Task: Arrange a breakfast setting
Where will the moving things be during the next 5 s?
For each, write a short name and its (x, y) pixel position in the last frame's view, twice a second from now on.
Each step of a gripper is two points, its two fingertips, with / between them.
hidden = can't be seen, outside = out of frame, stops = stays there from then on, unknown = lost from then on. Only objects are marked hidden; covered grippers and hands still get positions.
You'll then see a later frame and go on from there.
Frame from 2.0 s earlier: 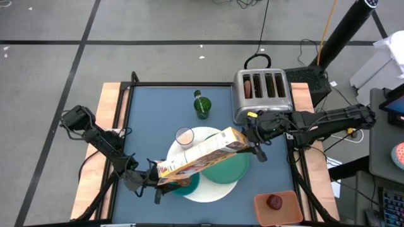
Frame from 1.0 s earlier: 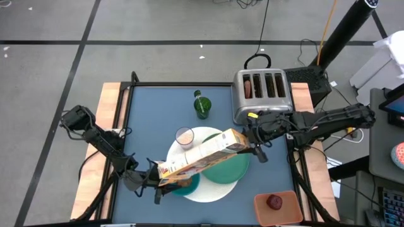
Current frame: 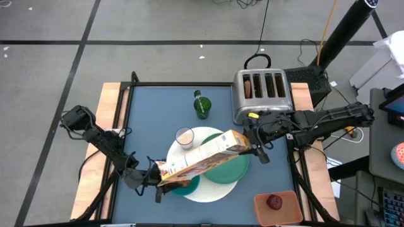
yellow cereal box: (205, 158) (204, 159) (203, 160) (203, 160) (203, 160) (203, 160) (203, 160) (204, 159) (206, 157) (209, 151) (212, 143)
robot's left gripper: (183, 178)/(182, 186) (182, 180)/(181, 188) (182, 180)/(181, 188) (182, 180)/(181, 188) (182, 180)/(181, 187) (182, 180)/(181, 187) (182, 180)/(181, 187) (182, 180)/(181, 187) (184, 176)/(183, 184) (181, 171)/(179, 180) (172, 160)/(170, 169)
robot's right gripper: (238, 154)/(235, 145) (238, 155)/(234, 146) (238, 155)/(235, 146) (238, 155)/(234, 146) (238, 155)/(234, 146) (238, 155)/(234, 146) (238, 155)/(235, 146) (238, 155)/(234, 146) (241, 153)/(237, 144) (245, 149)/(241, 139) (246, 144)/(242, 134)

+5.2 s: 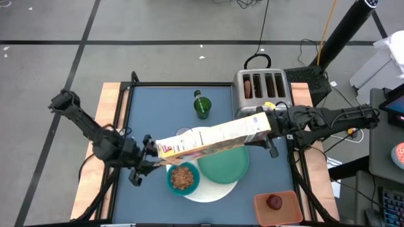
yellow cereal box: (213, 139) (222, 124) (226, 112) (215, 108) (203, 106) (196, 109) (196, 114) (195, 120) (191, 118) (190, 115) (190, 113)
robot's left gripper: (167, 153)/(164, 163) (153, 138)/(151, 149) (157, 128)/(157, 139) (159, 121)/(159, 138) (169, 113)/(171, 132) (176, 113)/(176, 133) (189, 112)/(189, 134) (197, 114)/(196, 138) (195, 112)/(194, 136) (195, 111)/(194, 134) (195, 115)/(194, 129)
robot's right gripper: (245, 143)/(241, 132) (244, 135)/(241, 123) (242, 128)/(241, 115) (230, 124)/(230, 112) (216, 126)/(216, 114) (210, 127)/(211, 115) (209, 130)/(209, 118) (208, 130)/(209, 118) (205, 128)/(206, 116) stops

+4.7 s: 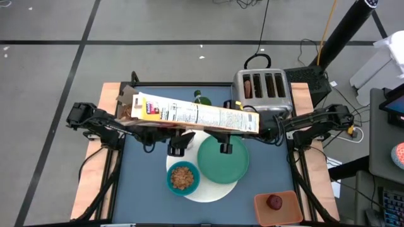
yellow cereal box: (190, 115) (189, 112) (188, 110) (188, 108) (188, 110) (188, 109) (188, 106) (177, 89) (167, 71) (160, 75) (154, 80)
robot's left gripper: (195, 112)/(194, 133) (195, 117)/(194, 128) (195, 118)/(195, 126) (195, 118)/(194, 127) (195, 118)/(194, 127) (195, 118)/(194, 127) (194, 117)/(194, 125) (188, 109)/(188, 118) (169, 85)/(172, 91) (153, 84)/(159, 88) (149, 95)/(155, 97)
robot's right gripper: (204, 127)/(206, 115) (204, 127)/(205, 115) (204, 128)/(205, 115) (204, 128)/(205, 115) (204, 131)/(206, 110) (203, 132)/(206, 109) (211, 131)/(214, 108) (237, 132)/(237, 111) (243, 133)/(243, 112) stops

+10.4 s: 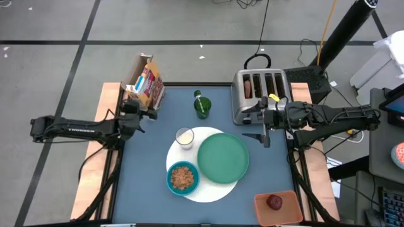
robot's left gripper: (138, 96)/(153, 99) (135, 88)/(150, 91) (132, 85)/(147, 87) (127, 77)/(144, 80) (117, 67)/(135, 69) (132, 77)/(148, 87) (147, 101)/(157, 116) (159, 115)/(167, 130) (162, 118)/(170, 133) stops
robot's right gripper: (242, 133)/(242, 112) (242, 133)/(242, 112) (242, 133)/(242, 112) (242, 133)/(242, 112) (242, 133)/(242, 112) (242, 133)/(242, 112) (240, 122)/(243, 103) (236, 90)/(247, 77) (241, 79)/(257, 71) (241, 83)/(257, 78) (241, 83)/(255, 79)

